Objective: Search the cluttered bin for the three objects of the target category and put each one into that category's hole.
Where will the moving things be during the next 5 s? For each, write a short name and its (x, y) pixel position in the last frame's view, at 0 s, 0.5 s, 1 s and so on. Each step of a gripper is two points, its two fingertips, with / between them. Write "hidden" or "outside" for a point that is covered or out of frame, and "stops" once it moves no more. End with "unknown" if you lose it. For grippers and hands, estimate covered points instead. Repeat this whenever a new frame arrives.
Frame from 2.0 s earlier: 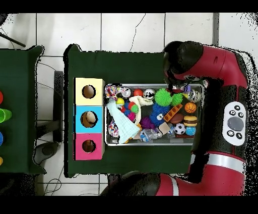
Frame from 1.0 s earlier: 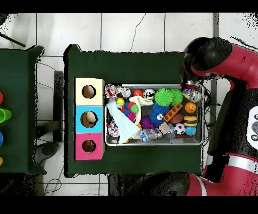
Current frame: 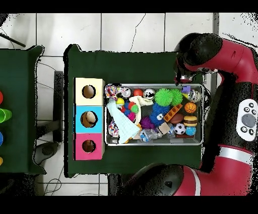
gripper: (181, 82)/(182, 73) (176, 77)/(176, 69) (171, 78)/(172, 70) (171, 79)/(171, 70) (175, 78)/(175, 70) (176, 78)/(176, 70) (178, 80)/(178, 71) (183, 83)/(182, 75) (181, 86)/(180, 78) (179, 86)/(178, 79) (178, 85)/(177, 77)

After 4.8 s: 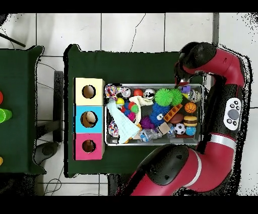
gripper: (177, 85)/(176, 78) (180, 84)/(179, 77) (183, 83)/(182, 76) (187, 84)/(186, 77) (191, 89)/(189, 82) (192, 91)/(191, 83) (192, 92)/(192, 84) (195, 90)/(194, 82) (194, 89)/(193, 82) (191, 90)/(190, 83) (187, 91)/(185, 83)

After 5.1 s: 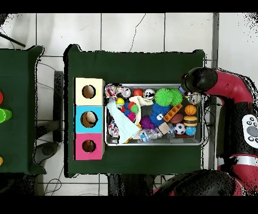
gripper: (187, 91)/(185, 83) (184, 93)/(182, 85) (184, 91)/(182, 84) (184, 92)/(182, 84) (187, 93)/(186, 86) (188, 93)/(187, 85) (188, 92)/(188, 84) (189, 90)/(189, 86) (193, 89)/(193, 89) (192, 88)/(192, 88) (188, 85)/(188, 85)

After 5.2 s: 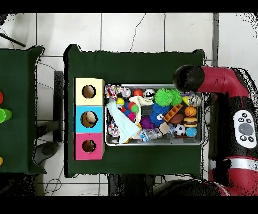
gripper: (186, 83)/(186, 83) (192, 85)/(192, 85) (199, 94)/(199, 94) (193, 92)/(193, 92) (185, 91)/(185, 91) (189, 96)/(189, 96) (189, 99)/(189, 99) (188, 99)/(188, 99) (187, 100)/(187, 99) (188, 104)/(186, 97) (185, 103)/(183, 96)

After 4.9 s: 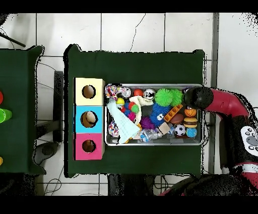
gripper: (187, 103)/(185, 96) (178, 102)/(175, 95) (172, 98)/(169, 91) (175, 93)/(171, 85) (175, 91)/(171, 83) (173, 91)/(170, 83) (166, 91)/(162, 83) (162, 85)/(159, 77) (161, 81)/(158, 74) (146, 85)/(143, 77) (135, 93)/(133, 85)

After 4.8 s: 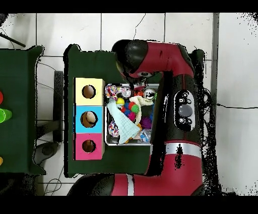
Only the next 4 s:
gripper: (136, 92)/(134, 84) (125, 104)/(124, 96) (110, 106)/(109, 97) (109, 108)/(108, 99) (107, 111)/(106, 102) (109, 108)/(108, 99) (120, 110)/(120, 101) (123, 106)/(123, 97) (120, 107)/(119, 98)

